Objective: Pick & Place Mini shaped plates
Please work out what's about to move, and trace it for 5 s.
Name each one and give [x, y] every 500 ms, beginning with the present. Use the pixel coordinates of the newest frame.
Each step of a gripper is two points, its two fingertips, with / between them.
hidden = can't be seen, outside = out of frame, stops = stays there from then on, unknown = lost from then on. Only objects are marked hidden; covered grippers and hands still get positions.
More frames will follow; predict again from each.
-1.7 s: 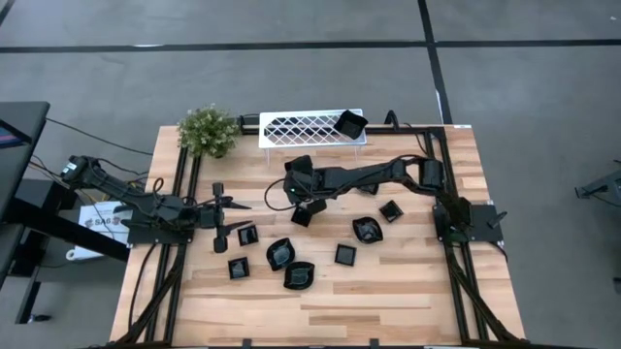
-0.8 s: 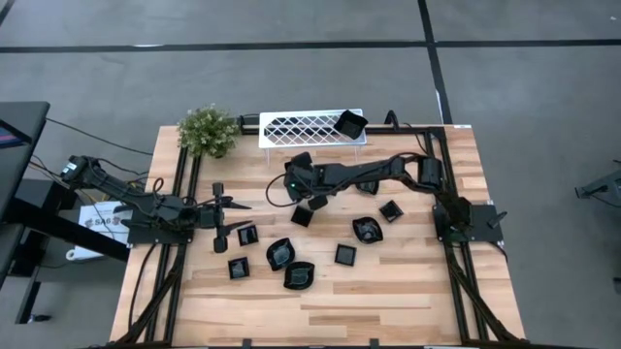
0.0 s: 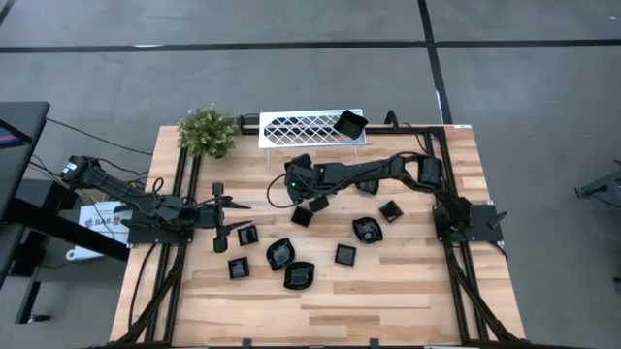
black square bowl: [298, 174] [298, 176] [297, 177] [298, 182] [304, 199] [322, 178] [340, 157] [347, 122] hidden hidden hidden
robot's left gripper: [251, 209]/[252, 221] [251, 209]/[252, 221] [251, 209]/[252, 221] [251, 209]/[252, 221] [251, 198]/[253, 210] [262, 194]/[263, 205] [276, 199]/[277, 209] stops
robot's right gripper: [303, 185]/[301, 180] [303, 184]/[303, 181] [302, 180]/[302, 180] [298, 191]/[298, 191] [307, 213]/[307, 213] [323, 220]/[323, 220] [341, 176]/[341, 176] [339, 127]/[339, 127] [347, 123]/[347, 123] [344, 128]/[344, 128] [347, 132]/[349, 124]

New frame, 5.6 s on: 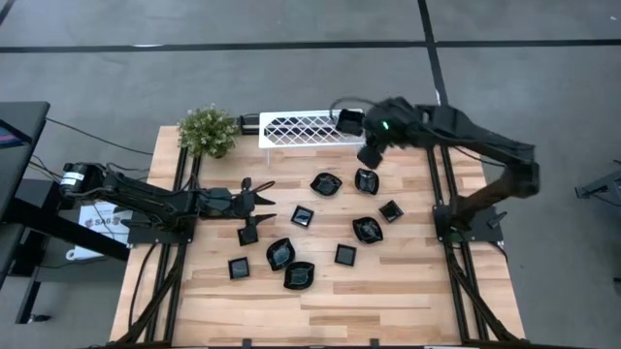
robot's left gripper: [276, 204]/[277, 214] [276, 207]/[277, 217] [277, 207]/[277, 217] [277, 213]/[276, 223] [275, 229]/[272, 239] [273, 192]/[276, 201] [272, 191]/[275, 200] [274, 196]/[276, 205] stops
robot's right gripper: [365, 135]/[369, 128] [350, 199]/[353, 192] [344, 212]/[347, 204] [351, 247]/[350, 239] [353, 251]/[351, 244] [353, 217]/[356, 210] [364, 185]/[369, 181] [371, 179]/[377, 176] [373, 183]/[378, 179] stops

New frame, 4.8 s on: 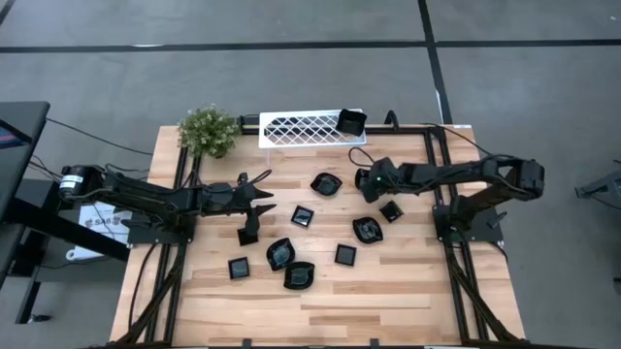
black leaf-shaped dish: [367, 181] [370, 183] [365, 185] [360, 186] [353, 178] [343, 158] [334, 137] [320, 118] stops
robot's right gripper: [373, 183]/[379, 180] [373, 183]/[376, 182] [373, 181]/[373, 181] [370, 179]/[370, 179] [367, 181]/[367, 181] [356, 174]/[356, 174] [355, 133]/[355, 133] [335, 110]/[335, 110] [328, 108]/[328, 108] stops

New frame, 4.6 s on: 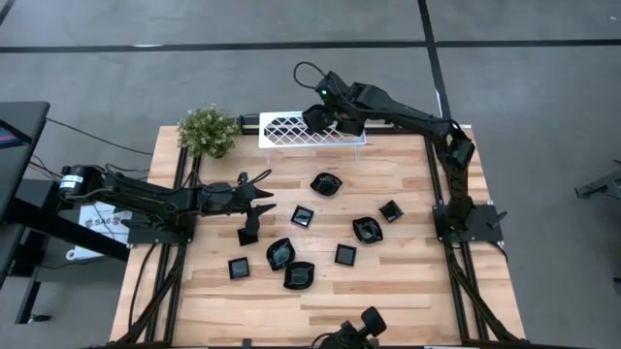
robot's right gripper: [328, 110]/[328, 110] [329, 113]/[329, 113] [328, 113]/[329, 113] [329, 110]/[330, 109] [345, 117]/[345, 117] [374, 181]/[374, 180] [372, 230]/[372, 229] [360, 218]/[361, 215] [360, 216]/[361, 211] [360, 224]/[360, 220] [362, 212]/[363, 208]

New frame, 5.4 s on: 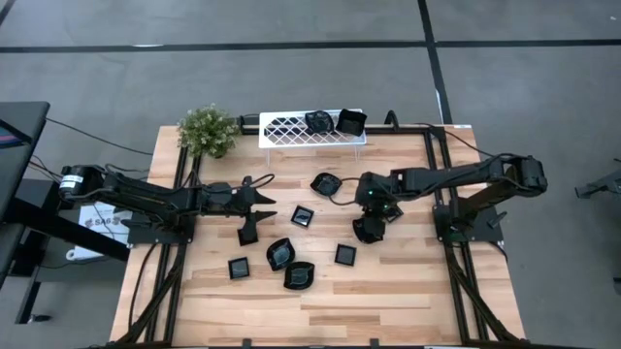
black leaf-shaped dish: [368, 230] [368, 230] [368, 230] [368, 230] [368, 230] [368, 230] [368, 230] [368, 230] [364, 233] [358, 224] [349, 208]
robot's right gripper: [361, 217]/[362, 211] [364, 222]/[365, 213] [365, 221]/[366, 214] [364, 222]/[366, 214] [363, 222]/[364, 215] [365, 225]/[366, 218] [362, 223]/[363, 217] [362, 222]/[363, 218] [363, 223]/[363, 223] [360, 216]/[360, 216] [354, 194]/[354, 194]

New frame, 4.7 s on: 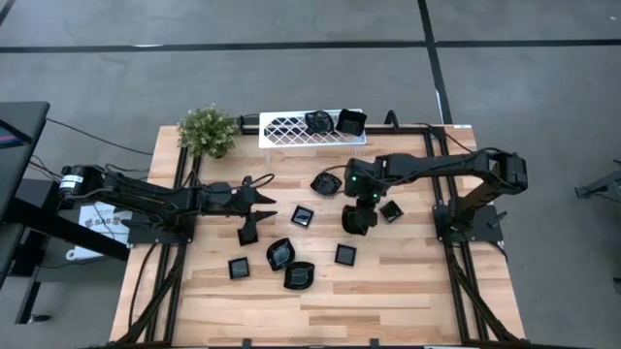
black leaf-shaped dish: [355, 220] [344, 201] [329, 168] [315, 121] [314, 115] [318, 118] stops
robot's right gripper: [356, 208]/[356, 208] [349, 186]/[349, 186] [338, 153]/[338, 153] [322, 110]/[322, 110] [317, 98]/[317, 98] [322, 105]/[322, 105] [322, 108]/[322, 107] [323, 110]/[323, 107] [324, 108]/[324, 102] [339, 117]/[340, 112] [358, 155]/[359, 150]

